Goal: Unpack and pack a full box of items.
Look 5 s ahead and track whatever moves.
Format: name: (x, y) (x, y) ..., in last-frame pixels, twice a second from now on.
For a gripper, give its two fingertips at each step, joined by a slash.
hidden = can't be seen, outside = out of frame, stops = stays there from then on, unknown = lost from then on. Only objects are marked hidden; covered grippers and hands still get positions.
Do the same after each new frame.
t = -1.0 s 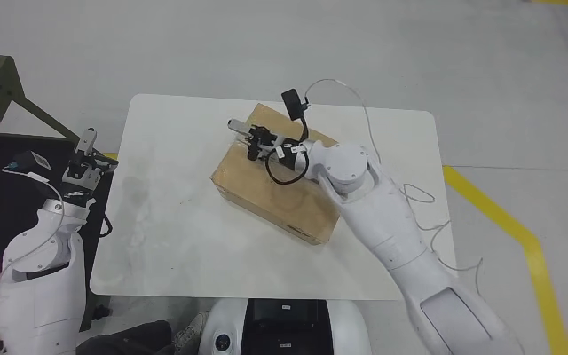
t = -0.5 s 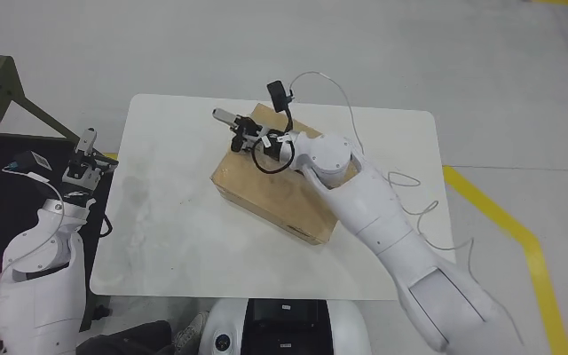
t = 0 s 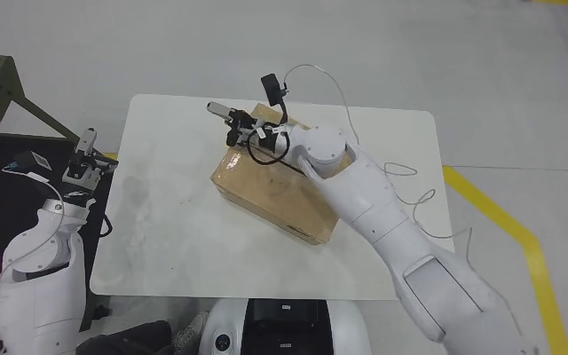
robot's right gripper: (209, 104)/(230, 135) (232, 122)/(254, 153) (257, 135)/(277, 166) (276, 143)/(296, 174) (287, 154)/(308, 185) (305, 163)/(326, 197) (328, 173)/(347, 209) (335, 168)/(344, 201) (321, 179)/(326, 214) (322, 186)/(328, 227) (337, 175)/(338, 214)

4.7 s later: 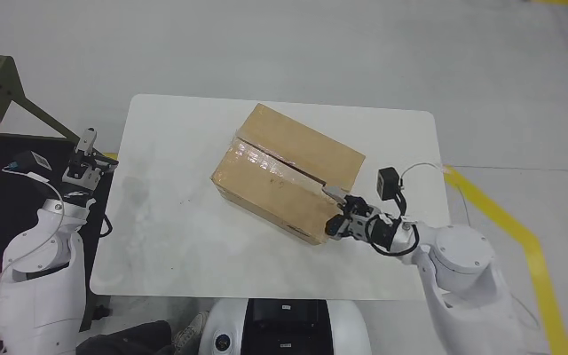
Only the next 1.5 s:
robot's right gripper: (324, 183)/(328, 224) (359, 165)/(355, 202) (401, 145)/(390, 180) (410, 135)/(394, 169)

